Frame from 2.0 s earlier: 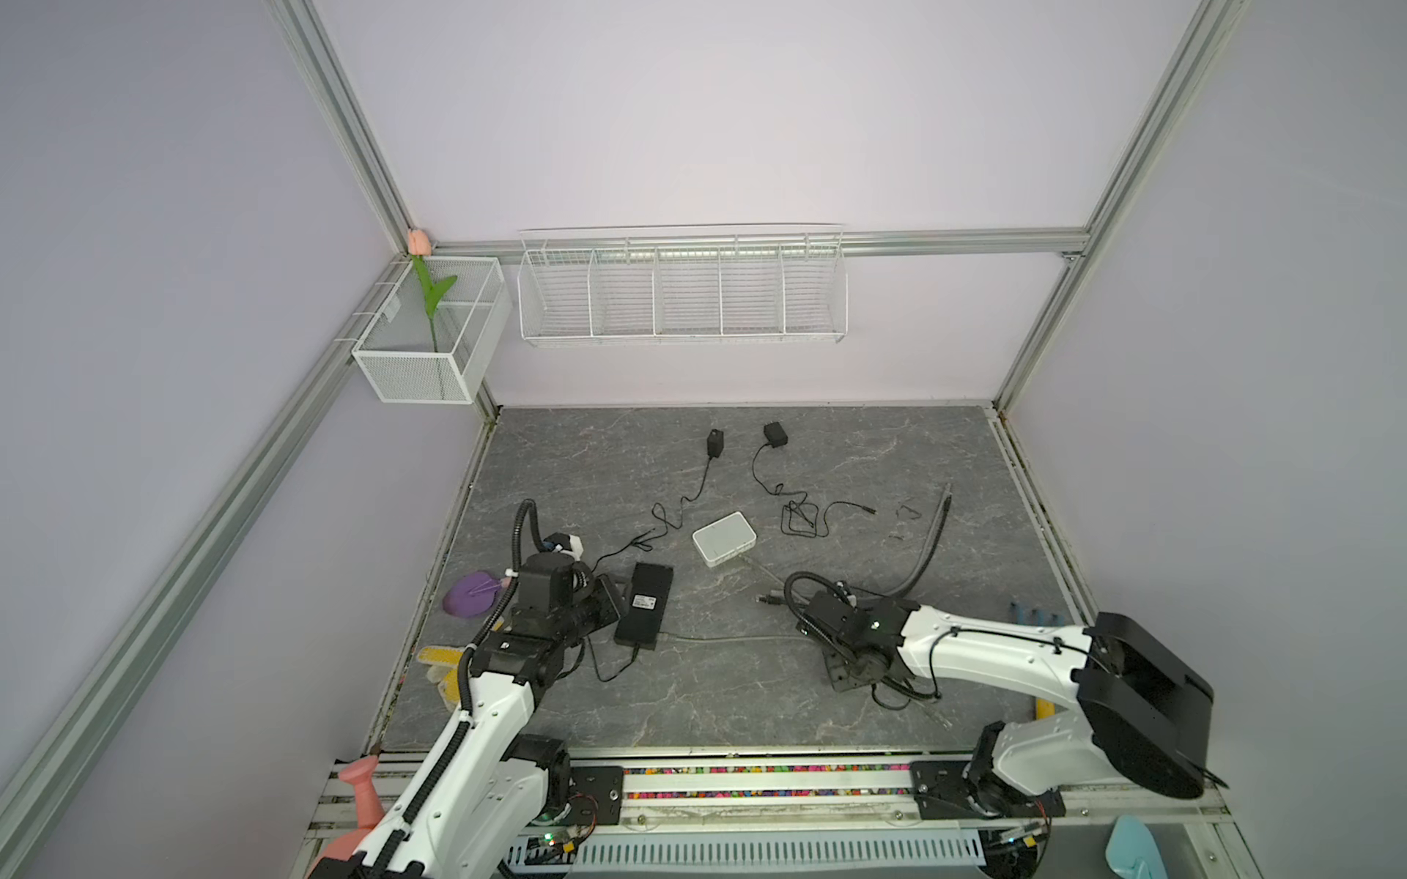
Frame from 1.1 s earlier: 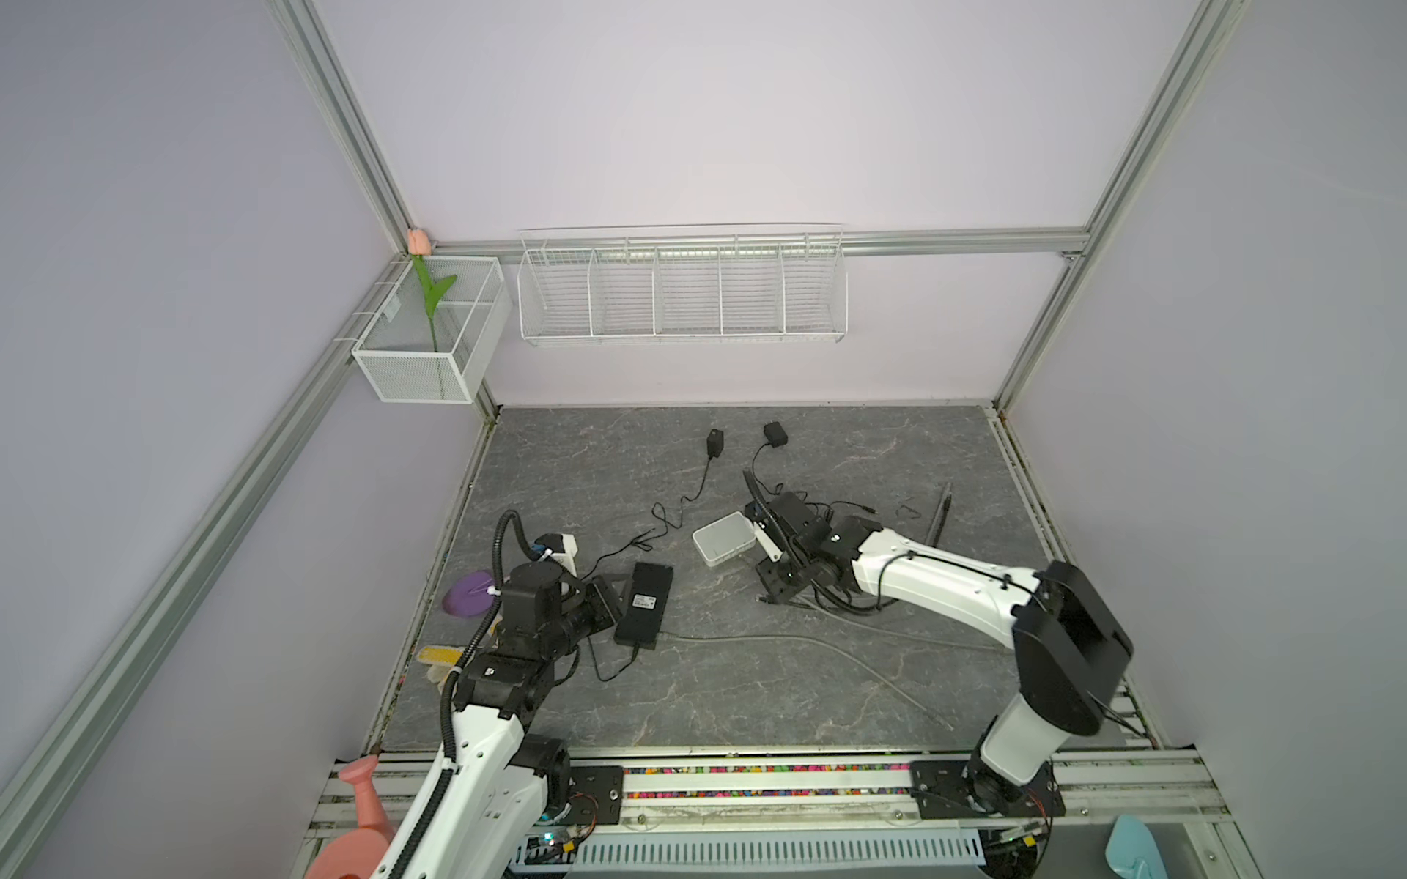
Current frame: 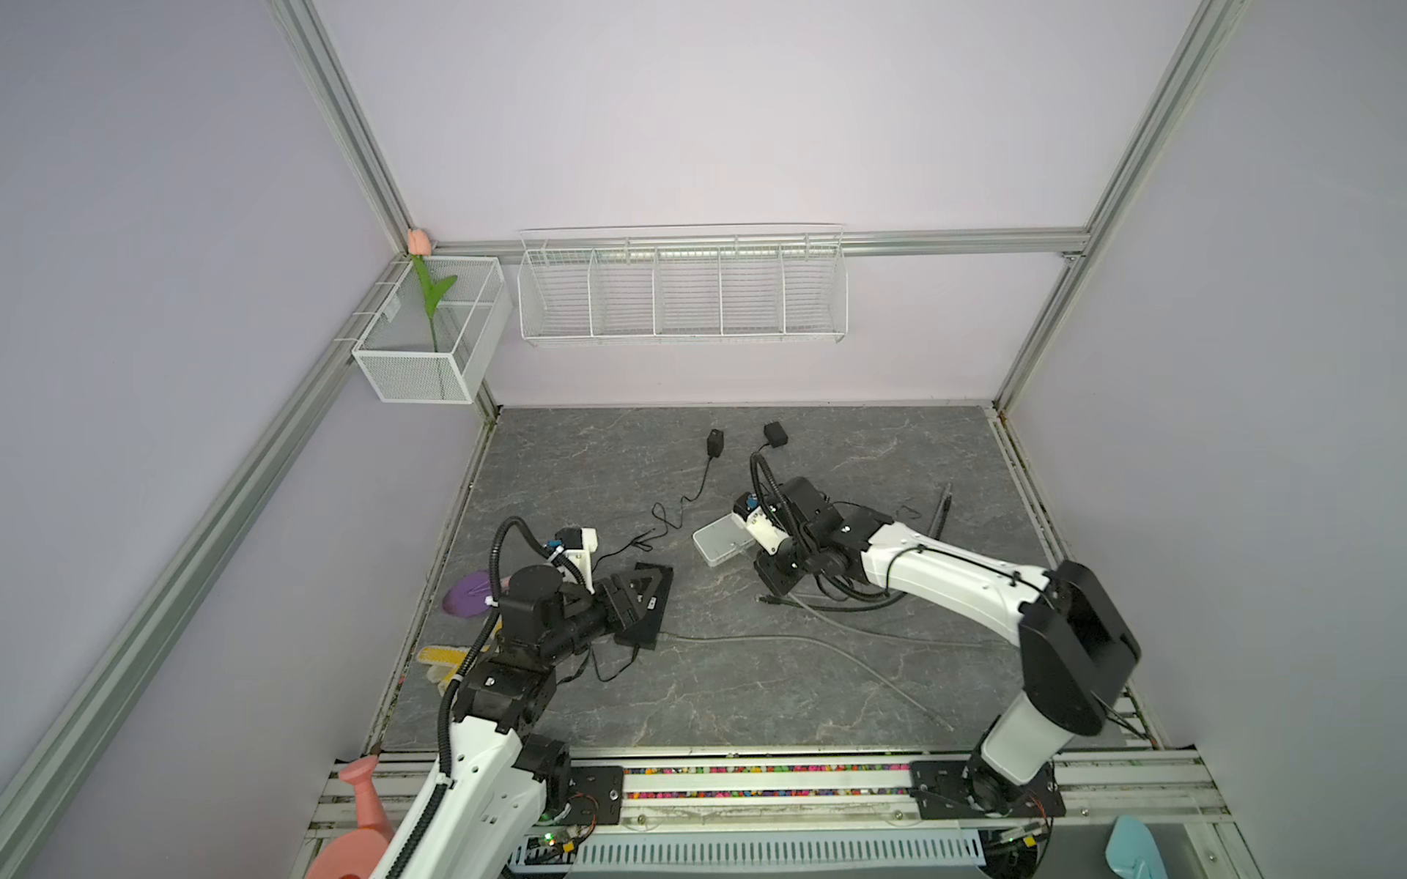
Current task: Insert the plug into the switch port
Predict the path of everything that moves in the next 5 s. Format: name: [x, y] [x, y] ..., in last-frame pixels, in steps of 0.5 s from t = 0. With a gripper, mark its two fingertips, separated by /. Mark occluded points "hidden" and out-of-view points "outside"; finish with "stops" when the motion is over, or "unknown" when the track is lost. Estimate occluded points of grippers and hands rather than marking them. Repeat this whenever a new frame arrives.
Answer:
robot's left gripper: [639, 582]/[657, 574] [665, 568]/[681, 562] [676, 576]/[692, 571] [682, 581]/[691, 578] [681, 586]/[683, 584] [676, 584]/[679, 582] [660, 586]/[681, 580] [674, 576]/[689, 575] [679, 574]/[689, 573] [683, 576]/[685, 576] [674, 585]/[676, 585]
robot's right gripper: [757, 569]/[759, 567] [721, 603]/[722, 600] [712, 612]/[713, 610] [709, 606]/[710, 604] [706, 613]/[715, 588] [697, 614]/[704, 592] [716, 604]/[717, 601] [724, 616]/[724, 614] [721, 615]/[720, 613] [717, 615]/[716, 613] [732, 609]/[735, 586]

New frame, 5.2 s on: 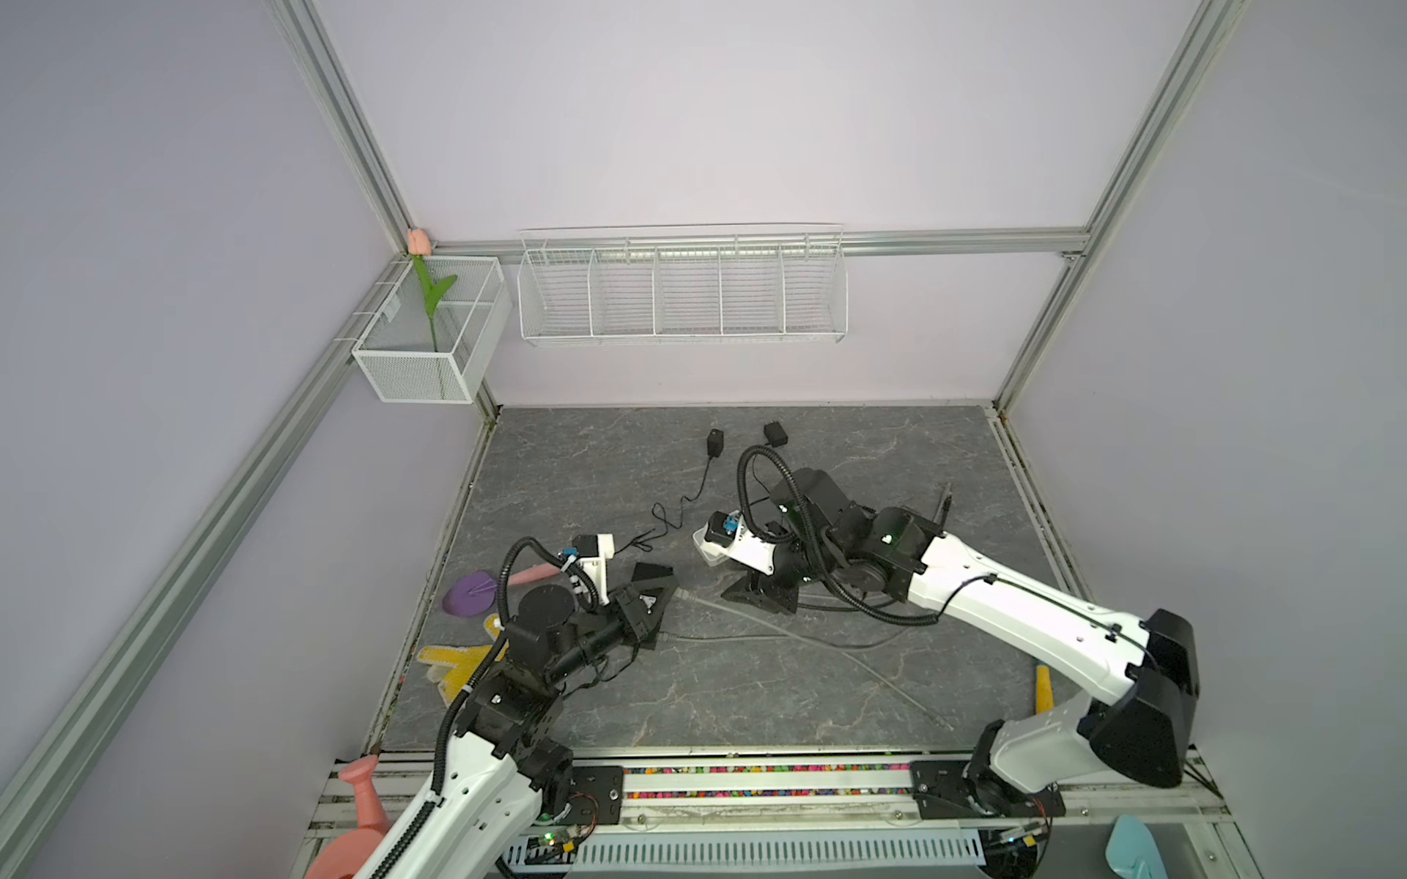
robot's left gripper: [672, 583]/[674, 582] [668, 582]/[670, 582] [667, 583]/[668, 583] [666, 583]/[668, 582] [666, 582]/[667, 581] [629, 573]/[653, 562] [619, 568]/[638, 557] [623, 566]/[641, 556] [661, 585]/[675, 576] stops
robot's right gripper: [725, 596]/[731, 568] [708, 599]/[714, 576] [701, 602]/[706, 578] [695, 604]/[699, 584] [694, 600]/[696, 593] [700, 603]/[700, 600] [713, 607]/[714, 604] [709, 604]/[709, 602] [707, 604]/[707, 602] [701, 607]/[701, 605] [694, 614]/[698, 592]

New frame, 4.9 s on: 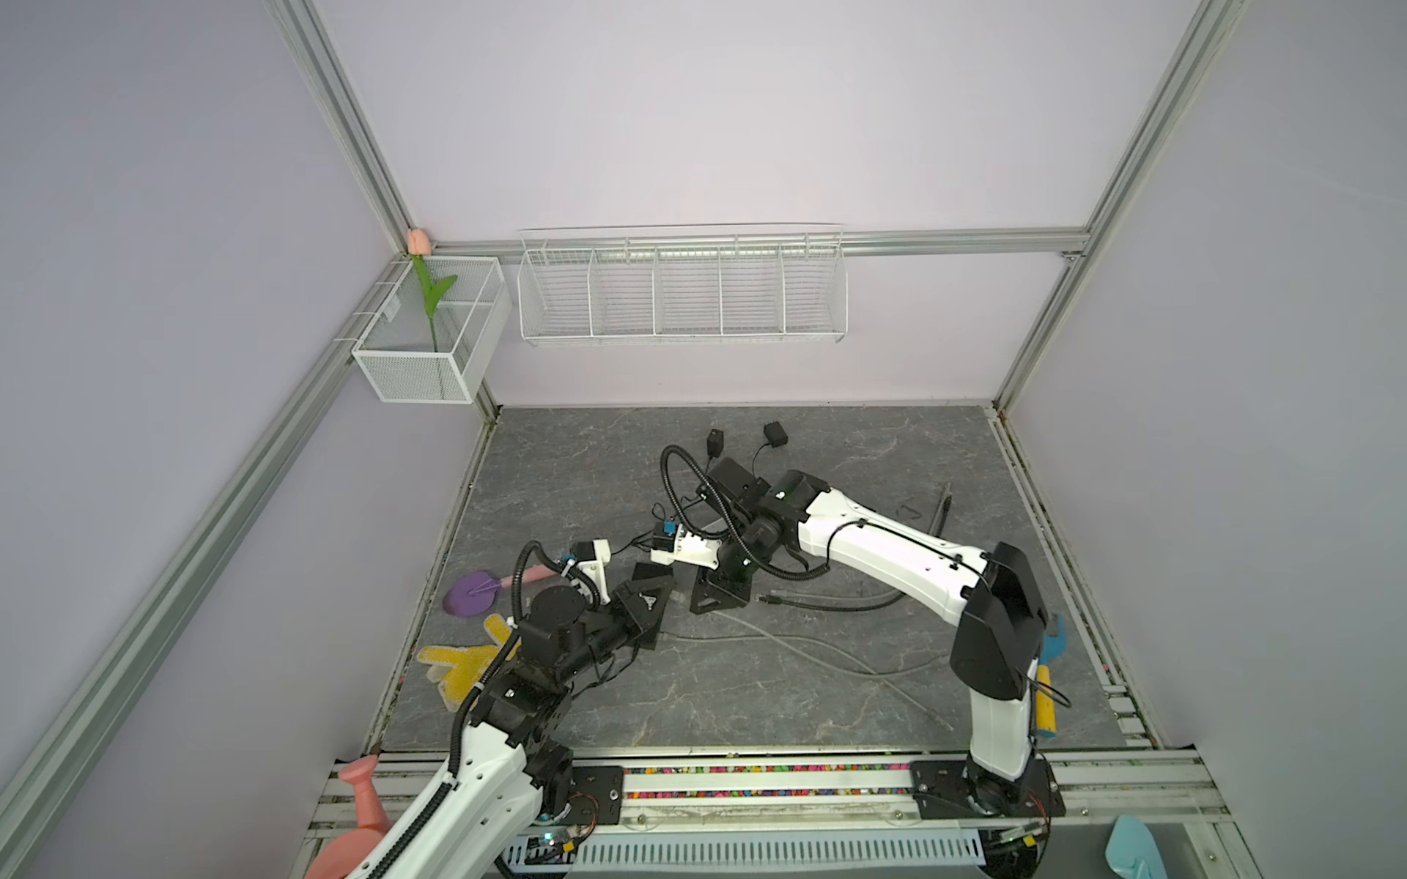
robot's left gripper: [669, 582]/[670, 581] [666, 581]/[668, 580] [664, 581]/[665, 580] [662, 580]/[663, 579] [660, 580]/[661, 579] [605, 576]/[618, 562] [618, 578]/[634, 565] [629, 586]/[643, 575] stops
robot's right gripper: [695, 611]/[697, 599] [708, 607]/[714, 575] [695, 612]/[701, 582] [693, 605]/[697, 588] [691, 601]/[692, 598] [711, 594]/[712, 591] [705, 609]/[706, 606] [701, 615]/[701, 612] stops

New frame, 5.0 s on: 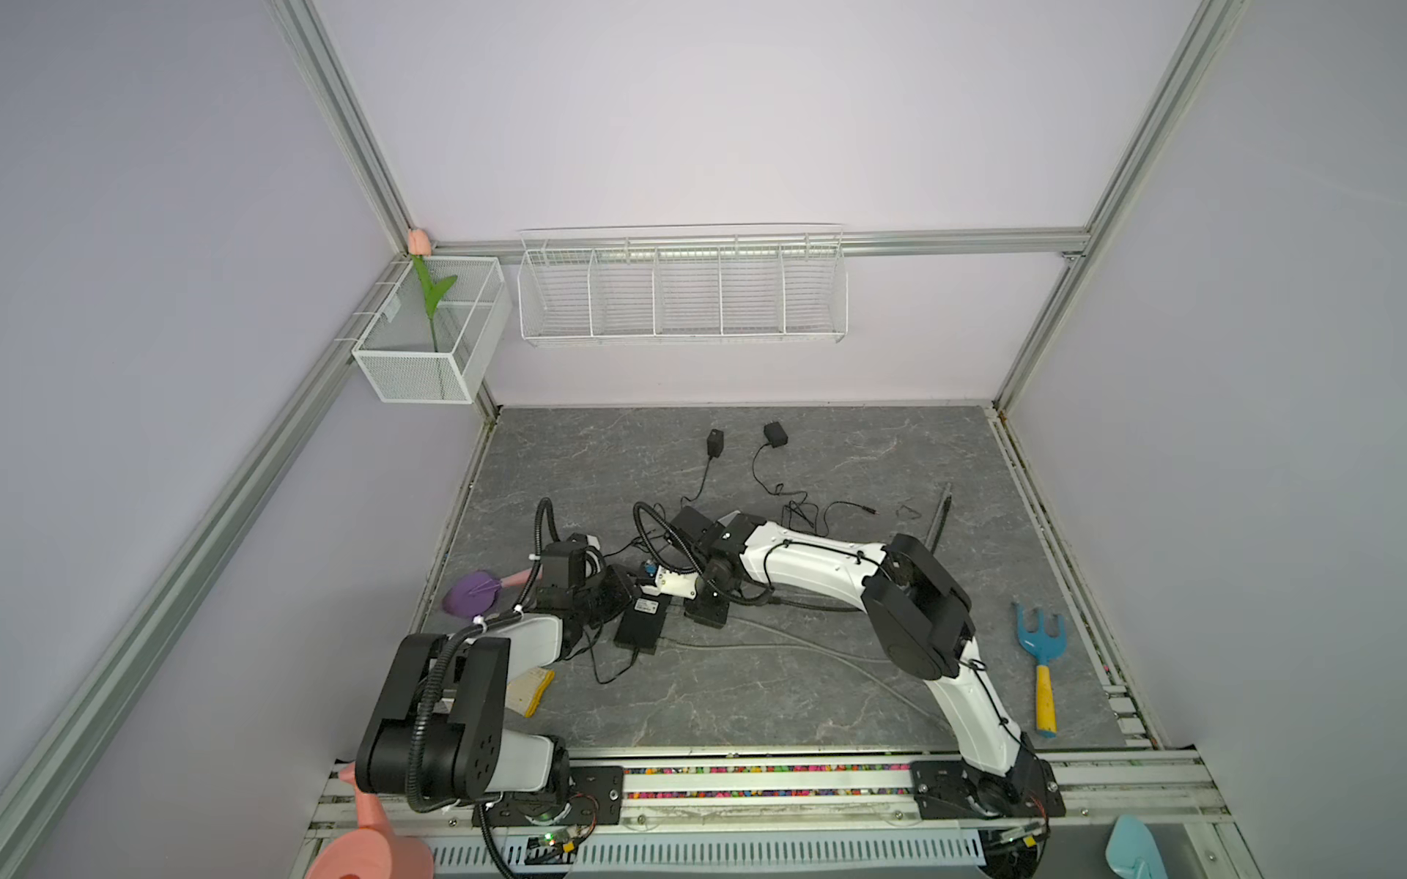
robot's left gripper: [634, 589]/[646, 579] [631, 595]/[643, 586] [630, 591]/[642, 582] [631, 587]/[642, 578] [633, 581]/[645, 572] [634, 577]/[645, 569] [636, 581]/[647, 572] [635, 567]/[650, 558] [682, 517]/[710, 514] [694, 505]/[729, 509] [698, 514]/[741, 529]
robot's right gripper: [694, 616]/[695, 614] [691, 623]/[692, 621] [686, 626]/[686, 623] [682, 626]/[683, 623] [682, 625]/[682, 622] [681, 625]/[682, 623] [669, 608]/[676, 587] [762, 572]/[784, 551] [845, 517]/[878, 509] [824, 509]/[851, 484] [847, 506]/[867, 482]

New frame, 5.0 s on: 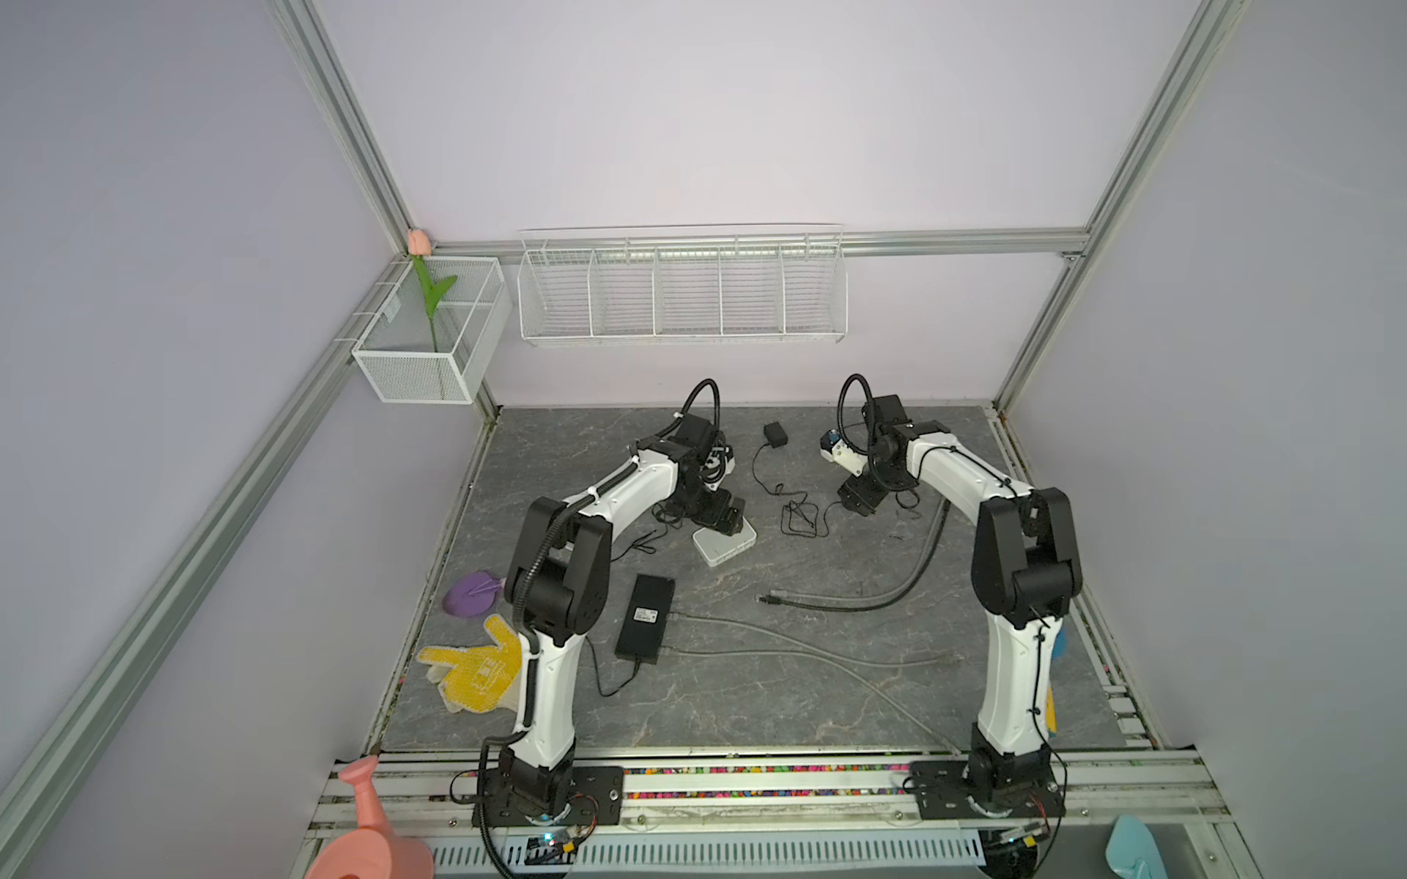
small white network switch: [723, 538] [723, 538] [723, 538] [720, 540] [724, 537] [736, 519] [747, 585] [693, 563] [653, 568] [636, 578] [631, 583]
black power adapter cord with plug: [798, 501] [798, 501] [798, 501] [796, 501] [793, 501] [789, 490] [760, 505] [751, 509] [737, 519] stops
robot's left gripper: [698, 514]/[741, 529] [706, 513]/[748, 531] [701, 524]/[742, 542] [704, 537]/[741, 555] [707, 539]/[738, 555] [718, 518]/[751, 538] [741, 586]/[768, 622] [674, 550]/[712, 568] [632, 572]/[671, 578] [623, 583]/[661, 586] [619, 591]/[658, 594]
robot's right gripper: [847, 506]/[867, 482] [865, 514]/[882, 499] [858, 519]/[873, 505] [859, 518]/[866, 511] [857, 533]/[859, 532] [839, 495]/[840, 495] [799, 514]/[800, 513] [781, 506]/[797, 499] [706, 587]/[723, 579] [685, 580]/[702, 576] [667, 573]/[684, 568]

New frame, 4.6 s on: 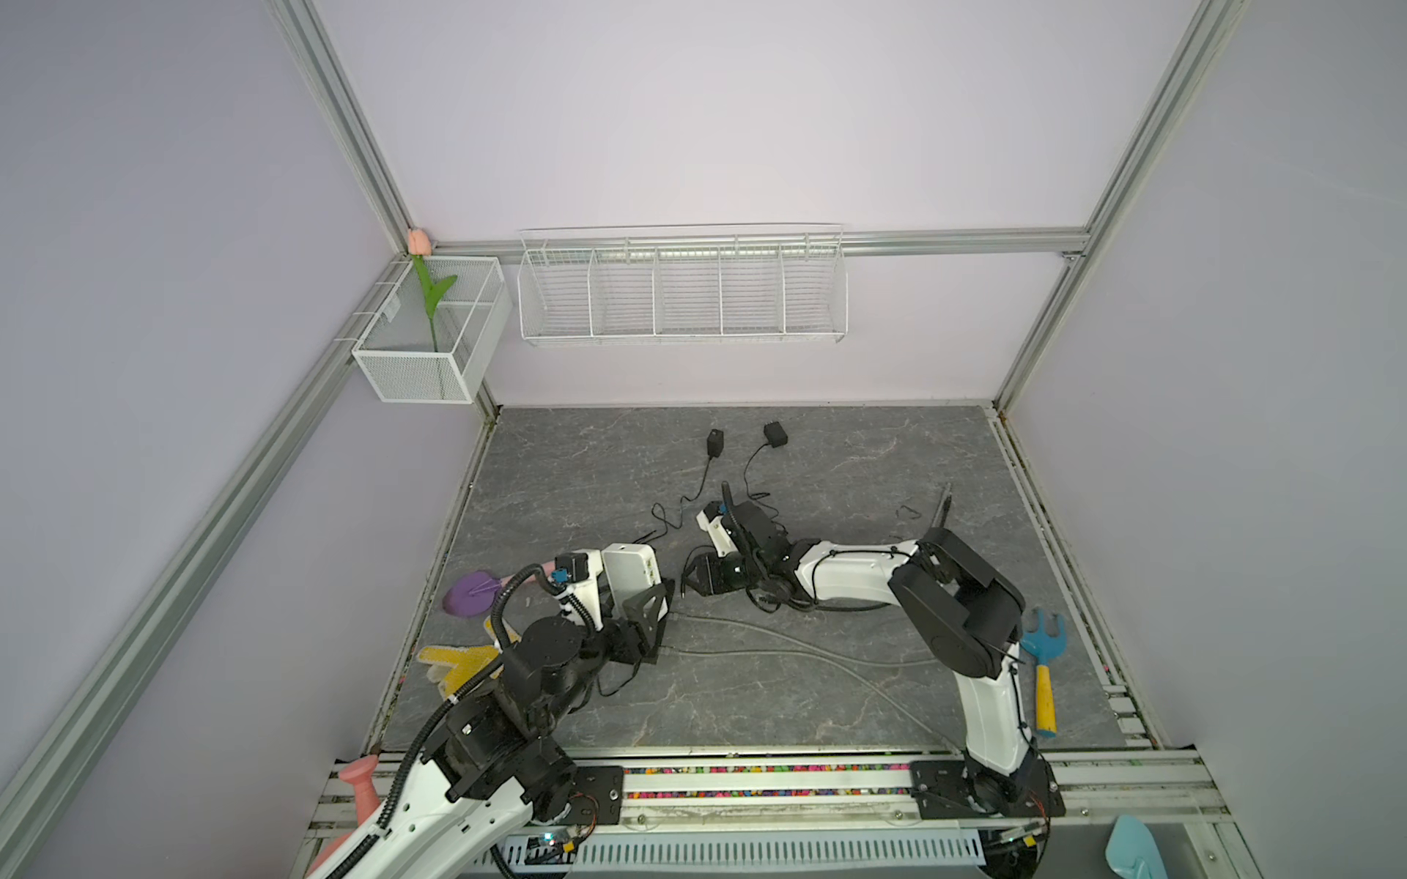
small white network switch: [633, 580] [631, 584] [628, 588] [626, 591] [625, 589] [630, 588] [651, 588] [699, 605] [723, 611] [729, 605] [730, 600]
robot's left gripper: [621, 585]/[660, 588] [618, 592]/[657, 595] [615, 596]/[654, 598] [613, 598]/[652, 601] [612, 596]/[652, 599] [612, 596]/[652, 598] [642, 592]/[679, 600] [699, 605]/[730, 627] [711, 603]/[740, 633] [720, 593]/[748, 626] [719, 588]/[747, 623]
robot's right gripper: [682, 578]/[699, 575] [671, 574]/[687, 569] [679, 575]/[693, 571] [688, 584]/[701, 579] [694, 600]/[709, 592] [704, 598]/[708, 596] [743, 582]/[746, 581] [741, 535]/[743, 534] [738, 556]/[739, 554] stops

